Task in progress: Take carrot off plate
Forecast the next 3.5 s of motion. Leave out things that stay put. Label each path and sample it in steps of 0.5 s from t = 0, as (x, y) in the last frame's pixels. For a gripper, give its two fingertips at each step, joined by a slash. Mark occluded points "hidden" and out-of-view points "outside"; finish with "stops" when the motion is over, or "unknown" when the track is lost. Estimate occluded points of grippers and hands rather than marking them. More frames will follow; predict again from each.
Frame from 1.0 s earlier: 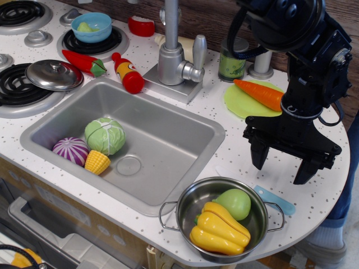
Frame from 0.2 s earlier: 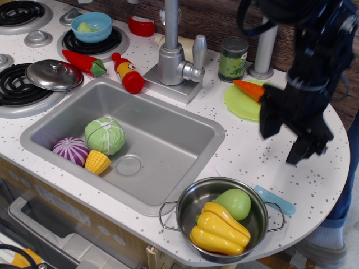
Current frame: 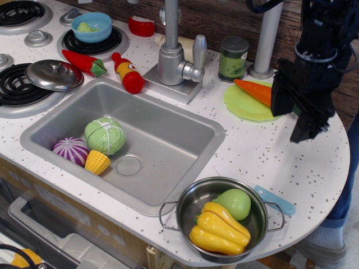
orange toy carrot: (270, 98) (270, 98) (270, 98) (270, 98) (268, 102) (268, 112) (274, 139) (274, 150)
light green plate: (255, 100) (255, 100) (255, 100) (255, 100) (258, 102) (261, 104) stops
black robot gripper: (275, 115)/(294, 142) (280, 92)/(282, 111) (272, 85)/(261, 99) (267, 89)/(252, 105) (264, 97)/(252, 112) (265, 109)/(256, 124) (272, 139)/(264, 154) (274, 151)/(268, 167)

